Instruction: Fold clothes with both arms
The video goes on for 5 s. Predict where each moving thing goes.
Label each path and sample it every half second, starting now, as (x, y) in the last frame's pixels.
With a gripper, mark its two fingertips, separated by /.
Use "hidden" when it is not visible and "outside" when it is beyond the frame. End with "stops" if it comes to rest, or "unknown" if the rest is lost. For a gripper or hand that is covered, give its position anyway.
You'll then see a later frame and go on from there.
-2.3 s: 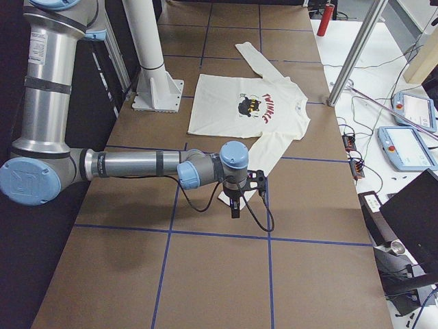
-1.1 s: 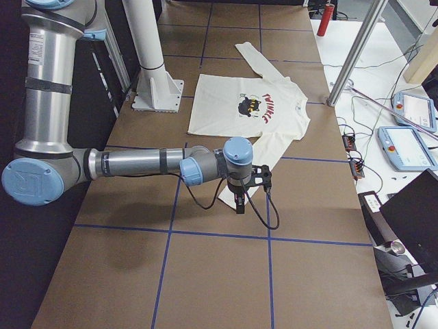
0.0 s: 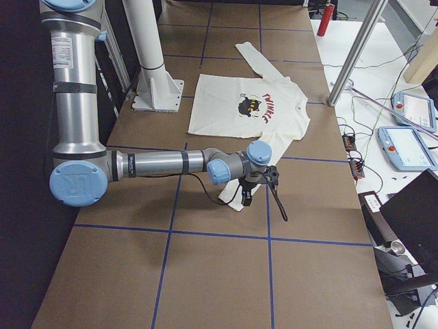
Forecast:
robot's left gripper: outside outside outside outside outside outside outside outside outside outside (246, 7)/(243, 10)
robot's right gripper: (242, 183)/(243, 203) (243, 187)/(244, 205) (242, 190)/(242, 209) (241, 192)/(241, 210) (240, 195)/(240, 213) (238, 203)/(237, 212) (242, 196)/(242, 196) (259, 134)/(259, 134) (269, 82)/(269, 83) (257, 68)/(256, 73) (257, 58)/(253, 71)

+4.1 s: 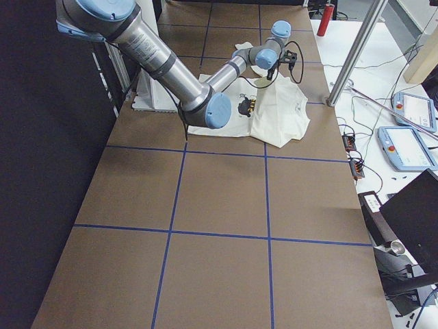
robot's left gripper: outside outside (246, 12)/(244, 15) (247, 32)/(246, 38) (247, 41)/(246, 46) (247, 44)/(246, 47) (247, 45)/(247, 45) (250, 47)/(250, 47) (246, 78)/(246, 78) (240, 111)/(241, 112) (246, 102)/(249, 105)
robot's right gripper: (267, 76)/(267, 76) (256, 66)/(254, 72) (256, 60)/(252, 73) (254, 83)/(248, 98) (252, 91)/(246, 107) (252, 92)/(246, 107) (252, 93)/(246, 109) (251, 112)/(246, 129) (250, 131)/(247, 150) (251, 134)/(248, 154) (245, 132)/(242, 150)

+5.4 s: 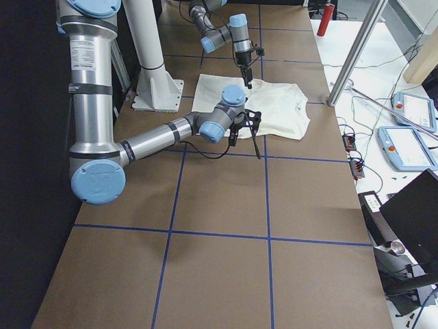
robot's left gripper: (246, 75)/(248, 77) (238, 59)/(239, 61) (238, 60)/(239, 62) (238, 61)/(239, 63) (238, 61)/(239, 63) (231, 66)/(232, 69) (213, 71)/(214, 75) (207, 71)/(208, 76) (204, 72)/(204, 77) (202, 74)/(202, 77) (202, 76)/(202, 76)
robot's right gripper: (231, 121)/(226, 137) (205, 113)/(198, 127) (196, 121)/(189, 133) (194, 125)/(187, 136) (190, 132)/(189, 133) (189, 130)/(188, 130) (188, 127)/(188, 127) stops

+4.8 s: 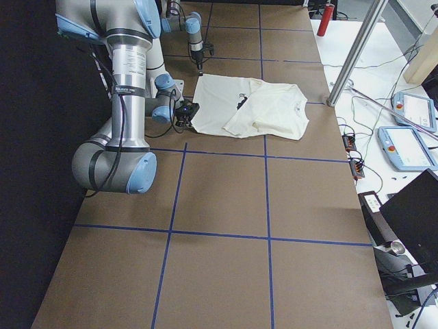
cream long-sleeve printed shirt: (248, 108) (246, 106) (243, 104) (249, 104) (254, 105) (259, 104) (263, 104) stops
robot's left gripper: (202, 76)/(202, 76) (200, 73)/(200, 73) (194, 63)/(194, 63) (197, 56)/(197, 56) (224, 57)/(224, 57) (252, 62)/(252, 62) (268, 68)/(268, 68) (274, 66)/(274, 66) (276, 68)/(276, 68) (276, 67)/(277, 69) (277, 64)/(279, 66)
robot's right gripper: (191, 126)/(191, 126) (192, 124)/(191, 124) (187, 119)/(187, 119) (195, 113)/(194, 113) (227, 109)/(226, 110) (258, 118)/(257, 118) (279, 125)/(279, 125) (285, 127)/(285, 127) (285, 129)/(285, 129) (286, 124)/(284, 128) (270, 119)/(267, 125)

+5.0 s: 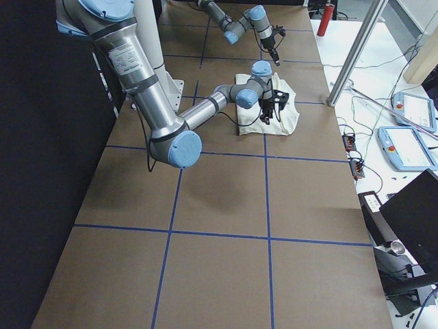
cream long-sleeve printed shirt: (266, 104) (266, 104) (266, 104) (266, 104) (265, 105) (260, 106) (240, 113) (220, 121) (212, 123) stops
robot's left gripper: (277, 64)/(278, 67) (279, 61)/(280, 63) (279, 60)/(281, 62) (279, 59)/(281, 62) (279, 59)/(281, 62) (279, 60)/(281, 62) (277, 60)/(280, 62) (257, 67)/(261, 69) (229, 80)/(233, 82) (218, 86)/(222, 89) (219, 88)/(223, 91)
robot's right gripper: (273, 119)/(270, 124) (249, 122)/(244, 130) (247, 127)/(242, 134) (246, 129)/(241, 135) (243, 133)/(243, 133) (225, 122)/(225, 122) (173, 111)/(173, 111) (174, 104)/(168, 114) (206, 101)/(197, 115) (214, 105)/(204, 118) (215, 105)/(205, 119)

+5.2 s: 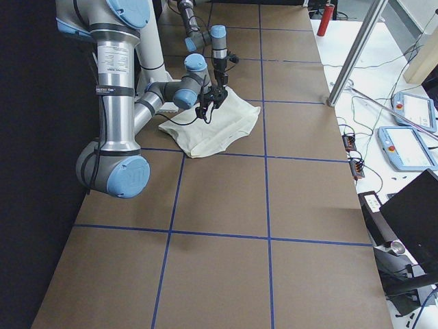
cream long-sleeve printed shirt: (212, 123) (212, 123) (222, 119) (239, 110) (256, 102) stops
robot's left gripper: (220, 88)/(224, 91) (222, 90)/(224, 92) (230, 88)/(230, 88) (267, 79)/(267, 79) (288, 76)/(288, 76) (268, 63)/(273, 64) stops
robot's right gripper: (216, 106)/(206, 119) (216, 106)/(206, 119) (216, 106)/(206, 119) (216, 105)/(206, 119) (220, 103)/(211, 116) (228, 100)/(221, 113) (225, 103)/(224, 114) (222, 112)/(222, 122) (217, 119)/(219, 129) (219, 110)/(217, 121) (218, 109)/(212, 119)

